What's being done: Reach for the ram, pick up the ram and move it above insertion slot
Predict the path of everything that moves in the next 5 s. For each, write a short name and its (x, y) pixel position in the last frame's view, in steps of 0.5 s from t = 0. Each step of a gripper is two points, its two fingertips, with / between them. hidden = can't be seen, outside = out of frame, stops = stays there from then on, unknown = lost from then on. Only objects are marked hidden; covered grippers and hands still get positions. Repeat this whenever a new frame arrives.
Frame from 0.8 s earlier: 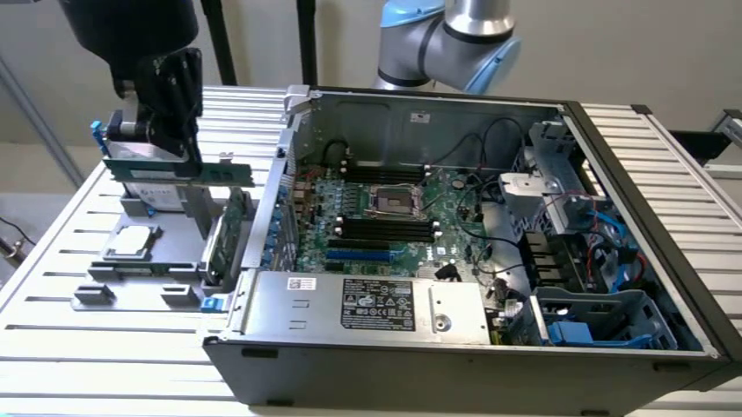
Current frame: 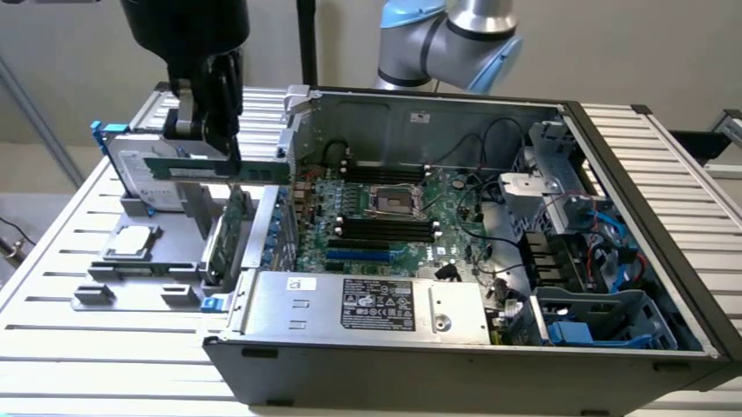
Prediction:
green RAM module: (218, 170) (243, 169) (268, 168) (288, 164) (306, 160) (325, 156) (344, 151) (356, 147) (368, 141) (380, 136) (387, 133)
gripper: (227, 174)/(233, 167) (251, 173)/(256, 166) (276, 173)/(279, 166) (296, 169)/(299, 162) (315, 165)/(318, 158) (334, 160)/(337, 153) (353, 156)/(356, 149) (366, 151)/(369, 144) (379, 146)/(381, 139) (392, 139)/(393, 133) (398, 136)/(400, 130)

